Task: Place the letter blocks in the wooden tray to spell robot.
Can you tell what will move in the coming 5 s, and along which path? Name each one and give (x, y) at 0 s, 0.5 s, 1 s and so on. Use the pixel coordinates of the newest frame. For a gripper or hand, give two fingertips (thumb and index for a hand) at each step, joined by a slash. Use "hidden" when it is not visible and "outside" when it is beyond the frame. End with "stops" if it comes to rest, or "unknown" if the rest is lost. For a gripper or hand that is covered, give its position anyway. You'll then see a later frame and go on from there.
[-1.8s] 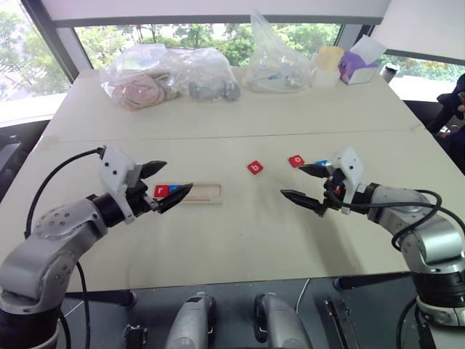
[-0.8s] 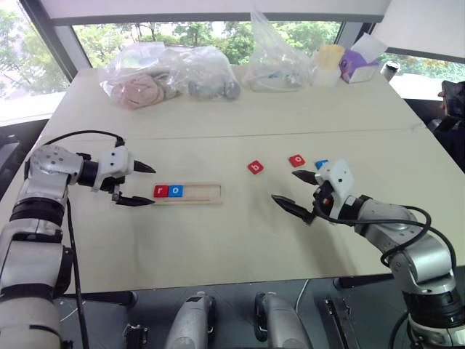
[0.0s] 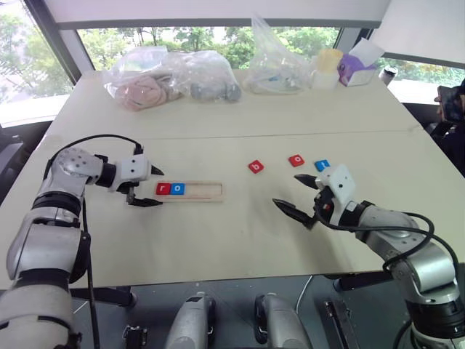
wooden tray: (188, 191) (189, 192) (190, 193) (193, 195) (207, 197) (219, 202) (230, 206) (248, 215) (254, 222) stops
red letter r block: (163, 189) (165, 188) (166, 190) (170, 193) (183, 196) (193, 200) (205, 204) (222, 213) (226, 218) stops
blue letter o block: (177, 189) (179, 188) (180, 190) (184, 192) (196, 195) (208, 200) (219, 203) (237, 213) (241, 220) stops
red letter b block: (256, 167) (256, 167) (256, 169) (257, 171) (266, 173) (269, 174) (271, 174) stops
red letter o block: (296, 161) (296, 161) (296, 162) (297, 164) (307, 167) (309, 169) (312, 169) stops
blue letter t block: (322, 166) (322, 166) (322, 167) (323, 169) (334, 173) (337, 174) (339, 175) stops
black smartphone: (451, 105) (452, 104) (452, 105) (452, 106) (461, 110) (463, 111) hidden hidden (464, 106) hidden hidden
left gripper: (164, 174)/(163, 203) (166, 176)/(166, 203) (168, 180)/(169, 205) (172, 184)/(172, 207) (185, 187)/(185, 210) (195, 191)/(197, 214) (206, 194)/(210, 219) (223, 202)/(227, 229) (228, 207)/(229, 235) (228, 210)/(230, 236) (227, 210)/(231, 238)
right gripper: (294, 176)/(272, 198) (295, 178)/(274, 202) (296, 180)/(275, 204) (295, 180)/(274, 204) (288, 177)/(267, 201) (284, 176)/(262, 200) stops
hand on the left: (435, 100)/(438, 111) (436, 99)/(439, 111) (436, 100)/(440, 111) (436, 102)/(440, 114) (450, 107)/(454, 118) (453, 108)/(456, 119) (457, 108)/(460, 119) stops

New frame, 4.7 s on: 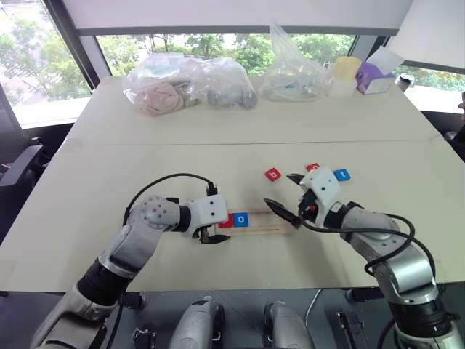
wooden tray: (254, 222) (254, 224) (255, 224) (254, 222) (247, 221) (244, 220) (240, 219) stops
red letter r block: (226, 220) (226, 221) (226, 220) (225, 222) (220, 221) (217, 220) (212, 220) stops
blue letter o block: (241, 220) (241, 221) (241, 220) (240, 220) (235, 220) (232, 218) (227, 218) stops
red letter b block: (272, 174) (272, 174) (272, 174) (271, 173) (265, 172) (262, 171) (256, 170) (258, 171) (316, 177) (331, 196) (315, 205)
red letter o block: (314, 169) (314, 169) (314, 169) (312, 168) hidden (303, 164) (296, 163) stops
blue letter t block: (342, 175) (341, 175) (341, 175) (340, 174) (334, 171) (329, 169) (322, 167) stops
black smartphone: hidden hidden hidden (464, 106) (459, 105) (456, 105) (448, 101) (450, 101) stops
left gripper: (227, 211)/(231, 237) (226, 210)/(231, 238) (224, 209)/(232, 241) (225, 209)/(235, 239) (202, 167)/(217, 196) (181, 163)/(201, 192) (174, 170)/(195, 196) (175, 180)/(196, 205) (180, 183)/(200, 209) (187, 181)/(205, 207) (192, 180)/(209, 208)
right gripper: (286, 175)/(264, 198) (283, 176)/(261, 199) (283, 176)/(261, 199) (283, 176)/(262, 200) (286, 162)/(263, 182) (264, 164)/(251, 174) (257, 162)/(246, 175) (255, 165)/(251, 173) (313, 168)/(308, 177) (328, 188)/(323, 201) (315, 197)/(308, 207)
hand on the left: (458, 105)/(462, 117) (458, 105)/(462, 117) (458, 105)/(462, 117) (457, 104)/(460, 116) (447, 100)/(450, 113) (441, 99)/(445, 111) (432, 96)/(436, 108) stops

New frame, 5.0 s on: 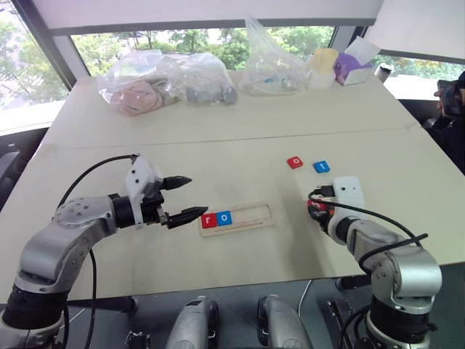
red letter b block: (315, 205) (310, 208) (307, 208) (306, 208) (307, 208) (303, 208) (272, 206) (240, 211) (238, 214) stops
black smartphone: (450, 98) (451, 99) (449, 100) (447, 100) (448, 101) (447, 100) (447, 106) (445, 119) (436, 125) (427, 126) (428, 126)
left gripper: (192, 180)/(209, 208) (194, 179)/(211, 207) (197, 176)/(213, 207) (197, 173)/(213, 204) (195, 175)/(211, 206) (194, 176)/(210, 207) (193, 178)/(207, 211) stops
right gripper: (315, 197)/(308, 207) (314, 194)/(300, 208) (320, 191)/(306, 216) (311, 194)/(309, 225) (308, 195)/(307, 222) (301, 200)/(300, 217) (270, 198)/(272, 214) (238, 202)/(241, 218) (237, 206)/(239, 222) (233, 201)/(237, 233) (248, 159)/(243, 189)
hand on the left: (434, 94)/(438, 106) (435, 94)/(439, 107) (433, 95)/(436, 107) (431, 95)/(435, 107) (432, 96)/(436, 108) (431, 95)/(434, 107) (431, 99)/(431, 111) (429, 109)/(425, 121) (421, 108)/(420, 124) (410, 111)/(417, 121) (411, 111)/(418, 121)
hand on the right: (461, 90)/(464, 102) (462, 91)/(464, 102) (459, 91)/(462, 103) (457, 92)/(460, 104) (458, 93)/(461, 105) (457, 98)/(455, 109) (446, 120)/(435, 127) (439, 130)/(434, 139) (450, 135)/(443, 150) (442, 136)/(438, 146) (442, 137)/(438, 146)

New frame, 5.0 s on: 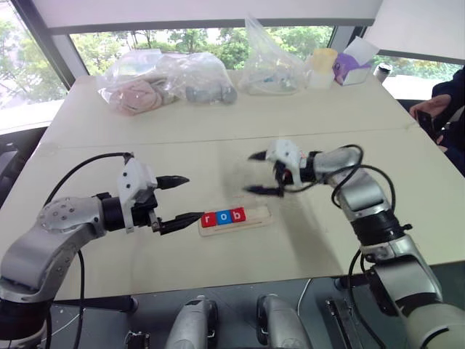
red letter o block: hidden (293, 161) (293, 161) (298, 171) (301, 187) (304, 203) (304, 205) (304, 206) (290, 208) (266, 212) (252, 213)
right gripper: (248, 159)/(243, 189) (285, 152)/(273, 167) (291, 154)/(284, 163) (293, 165)/(286, 174) (295, 181)/(285, 190) (297, 197)/(284, 206) (303, 199)/(291, 216) (300, 192)/(301, 220) (285, 195)/(289, 221) (263, 203)/(268, 222) (251, 205)/(255, 221)

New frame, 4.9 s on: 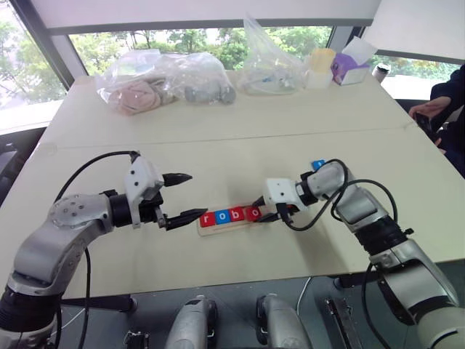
blue letter t block: (319, 166) (318, 166) hidden (317, 165) (318, 165) (318, 166) (318, 165) (318, 164) (320, 164) (317, 166) (311, 209)
right gripper: (251, 205)/(256, 221) (248, 203)/(252, 219) (245, 194)/(252, 216) (246, 195)/(253, 221) (247, 195)/(253, 221) (246, 191)/(252, 217) (269, 178)/(269, 198) (308, 156)/(298, 167) (320, 155)/(309, 164) (320, 159)/(309, 167) (313, 201)/(302, 208)

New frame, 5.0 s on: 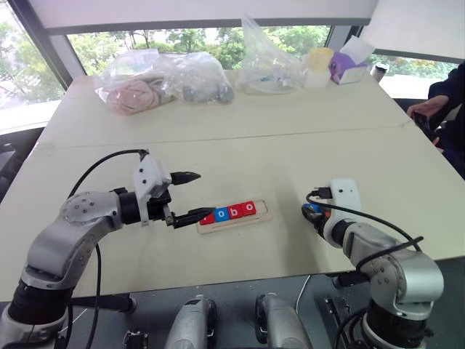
blue letter t block: (311, 209) (306, 208) (301, 207) (298, 207) (298, 207) (294, 207) (280, 208) (266, 209) (263, 206) (259, 208) (257, 206)
right gripper: (313, 201)/(302, 208) (305, 200)/(296, 217) (297, 199)/(291, 227) (298, 197)/(299, 228) (297, 196)/(299, 225) (293, 196)/(293, 221) (277, 199)/(279, 219) (262, 201)/(265, 217) (258, 198)/(260, 214) (254, 200)/(256, 216) (249, 196)/(255, 218)

